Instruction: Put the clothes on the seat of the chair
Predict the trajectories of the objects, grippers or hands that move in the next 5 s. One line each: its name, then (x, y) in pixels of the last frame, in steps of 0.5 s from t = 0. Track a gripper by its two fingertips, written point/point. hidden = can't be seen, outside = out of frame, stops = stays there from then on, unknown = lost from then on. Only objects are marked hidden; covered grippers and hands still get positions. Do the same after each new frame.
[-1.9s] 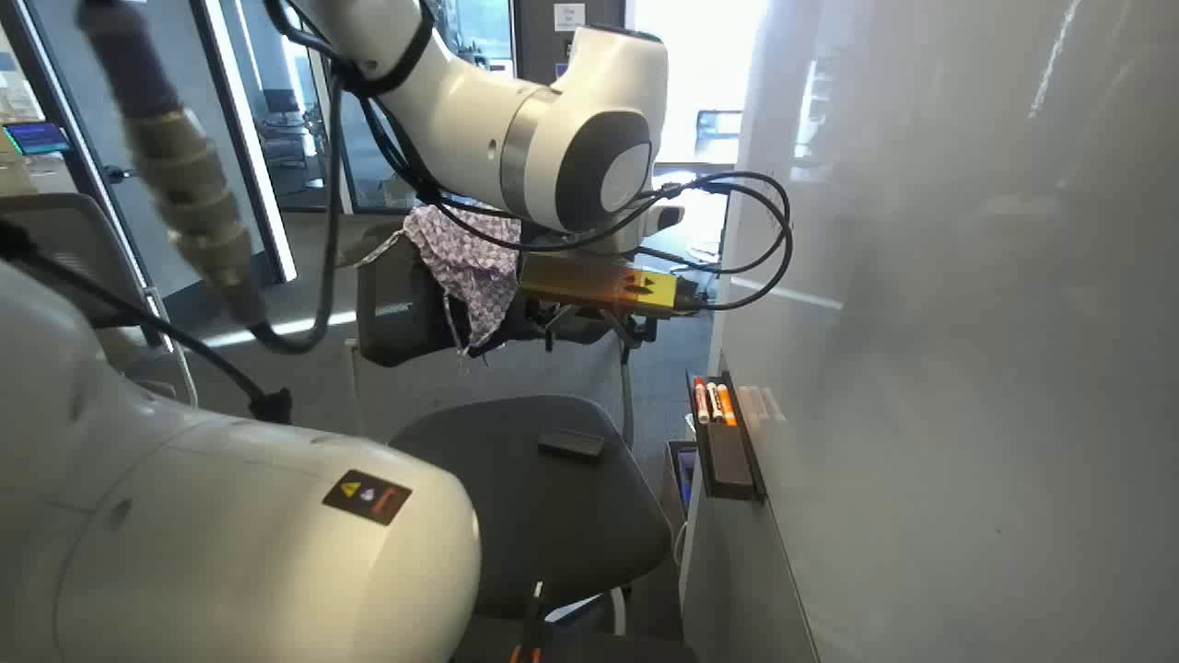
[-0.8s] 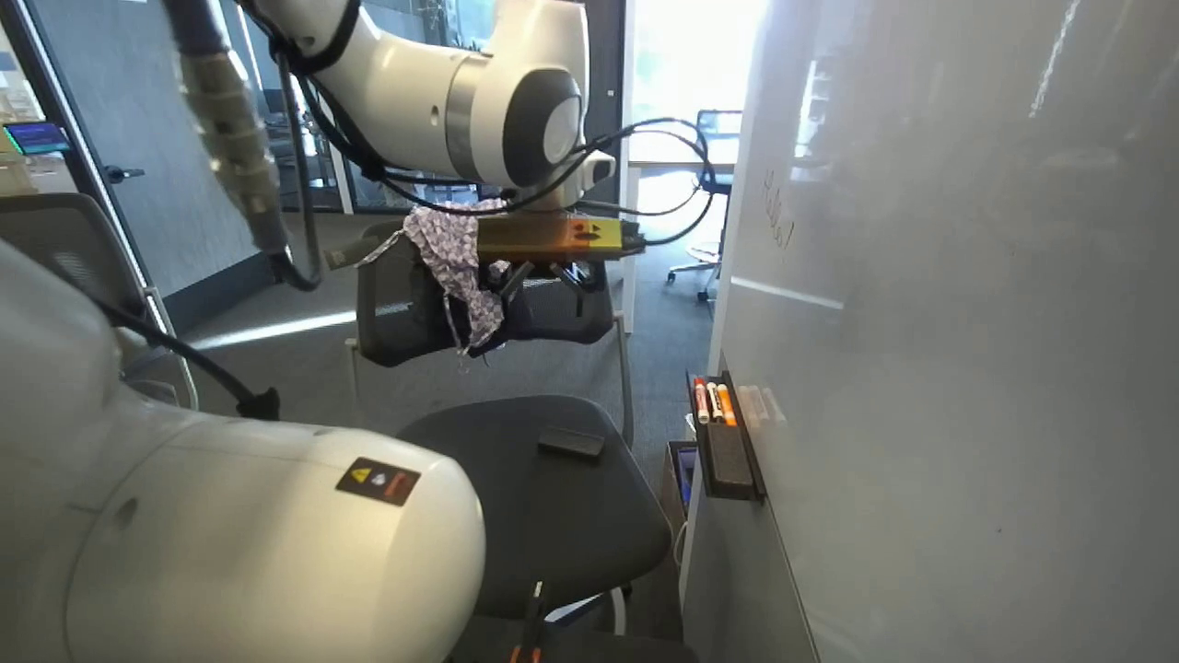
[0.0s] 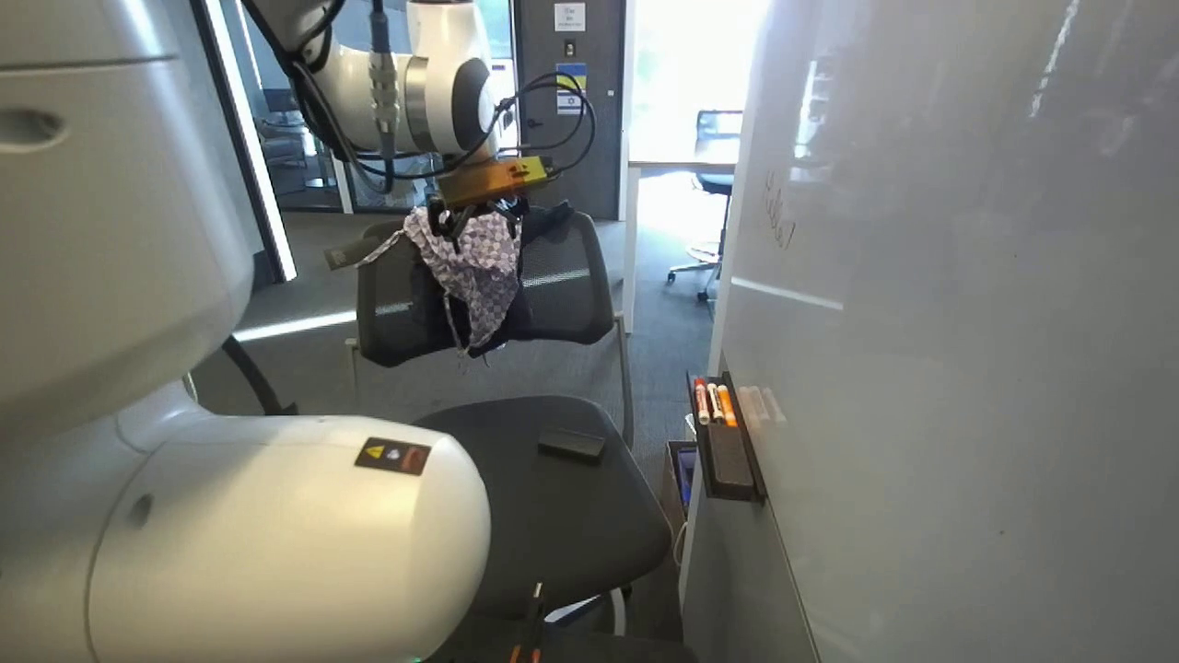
purple checkered garment: (470, 265) (470, 265) (471, 269) (472, 272) (472, 271) (473, 262) (473, 238) (472, 259) (472, 269) stops
gripper: (511, 236)/(460, 251) (506, 229)/(463, 247) (511, 249)/(472, 268) (518, 249)/(496, 264) (533, 261)/(531, 262) (530, 236)/(529, 236) (511, 140)/(508, 142) (520, 40)/(519, 41) (508, 90)/(479, 100) (504, 163)/(453, 182) (495, 192)/(450, 214)

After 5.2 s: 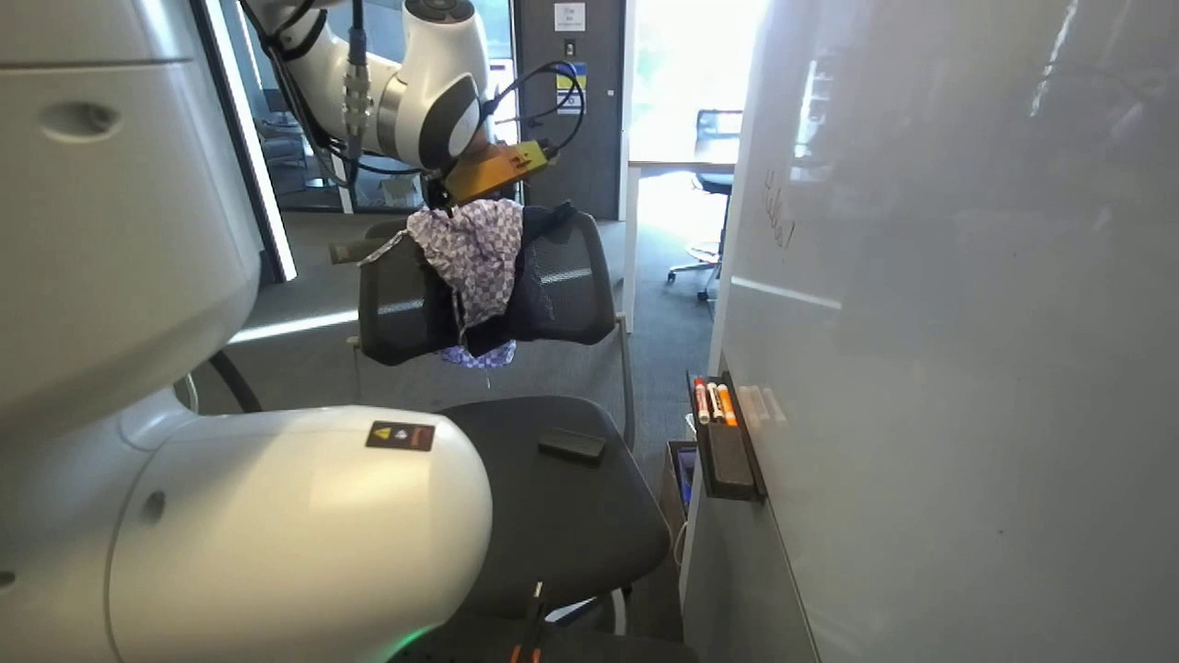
purple checkered garment: (472, 269) (472, 269) (472, 269) (470, 273) (468, 273) (468, 265) (479, 224) (496, 184) (512, 157) (501, 265) (475, 347)
dark navy garment: (483, 276) (483, 276) (483, 276) (483, 276) (481, 278) (480, 276) (493, 250) (509, 215) (523, 180) (515, 289) (495, 371)
gripper: (496, 193)/(451, 215) (470, 193)/(423, 209) (491, 212)/(454, 233) (499, 222)/(469, 244) (487, 233)/(475, 243) (484, 229)/(483, 230) (488, 180)/(487, 180) (502, 103)/(502, 103) (500, 58)/(500, 58) (510, 160)/(510, 160) (436, 265)/(436, 265)

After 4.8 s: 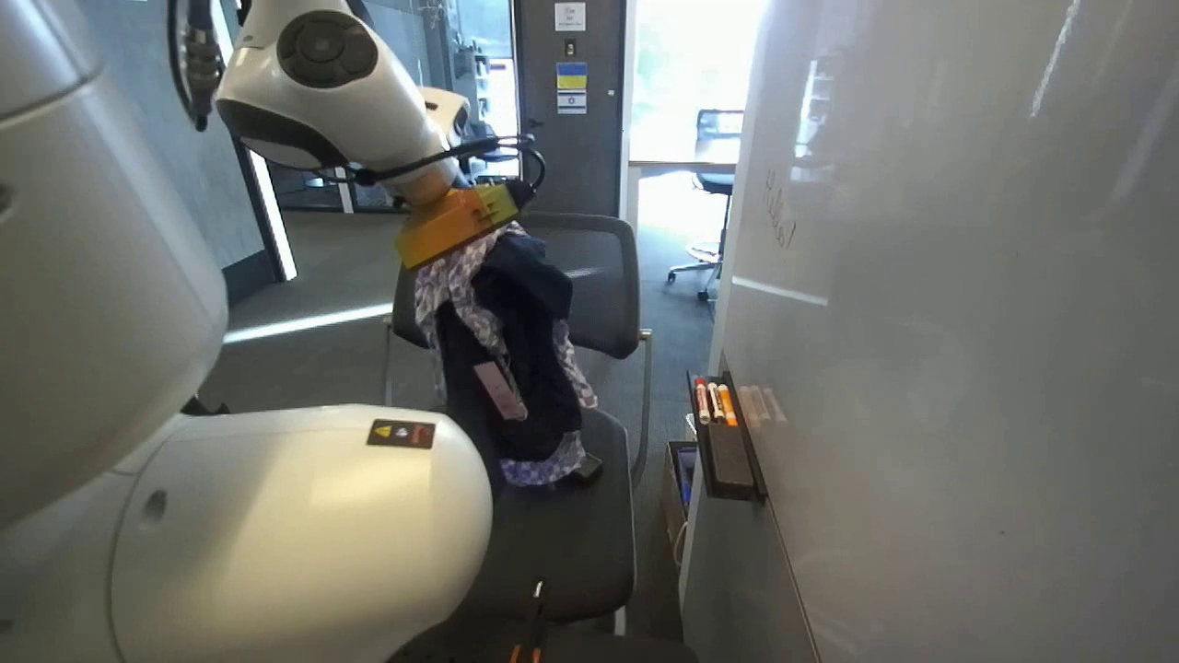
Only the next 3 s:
purple checkered garment: (494, 330) (447, 372) (443, 395) (439, 370) (455, 410) (459, 422) (459, 422)
dark navy garment: (510, 354) (473, 398) (475, 420) (468, 394) (472, 432) (473, 444) (473, 444)
gripper: (472, 235)/(472, 235) (428, 324)/(428, 324) (476, 377)/(476, 377) (453, 321)/(453, 321) (452, 287)/(430, 286) (498, 280)/(448, 281) (504, 255)/(446, 258)

